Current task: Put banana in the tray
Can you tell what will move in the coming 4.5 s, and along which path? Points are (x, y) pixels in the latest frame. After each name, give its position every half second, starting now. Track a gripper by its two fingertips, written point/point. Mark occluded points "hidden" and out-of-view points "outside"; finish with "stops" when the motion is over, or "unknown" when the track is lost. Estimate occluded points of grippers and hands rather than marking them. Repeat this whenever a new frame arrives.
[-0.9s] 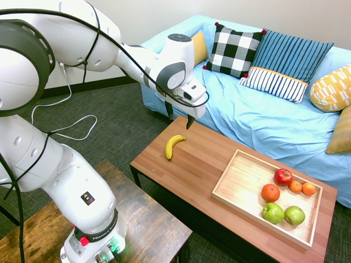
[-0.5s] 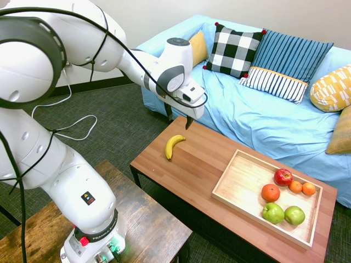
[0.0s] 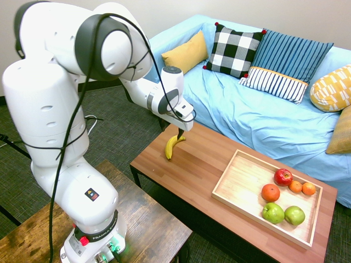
yellow banana: (172, 146) (172, 146) (172, 146) (172, 146) (180, 142) (209, 136) (234, 158) (243, 174) (238, 180) (238, 182)
gripper: (179, 139)/(166, 131) (176, 146)/(163, 140) (179, 148)/(167, 142) (175, 148)/(167, 144) (176, 143)/(172, 141) (217, 134)/(213, 132) (247, 165)/(242, 161) (247, 173)/(243, 169) (241, 180)/(237, 176) (243, 181)/(238, 177)

